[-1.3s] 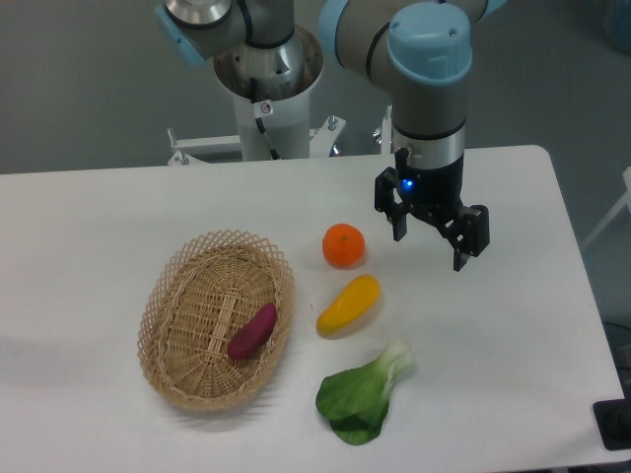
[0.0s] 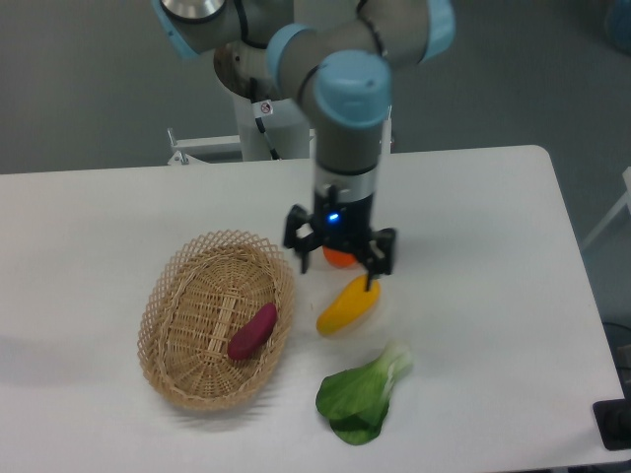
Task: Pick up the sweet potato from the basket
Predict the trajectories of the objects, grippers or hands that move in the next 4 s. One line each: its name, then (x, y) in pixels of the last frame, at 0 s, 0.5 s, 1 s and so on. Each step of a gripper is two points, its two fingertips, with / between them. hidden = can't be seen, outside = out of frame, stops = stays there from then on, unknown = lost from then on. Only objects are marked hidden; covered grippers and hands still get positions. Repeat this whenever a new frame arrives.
purple sweet potato: (252, 332) (252, 332) (252, 332) (252, 332) (254, 330) (257, 326) (260, 323) (330, 300) (409, 274)
gripper: (366, 285)/(308, 270) (293, 315)/(239, 302) (268, 333)/(217, 320) (267, 348)/(217, 334) (264, 351)/(231, 342) (256, 350)/(239, 344) (259, 341)/(242, 334) (331, 319)/(313, 311) (429, 283)/(410, 273)

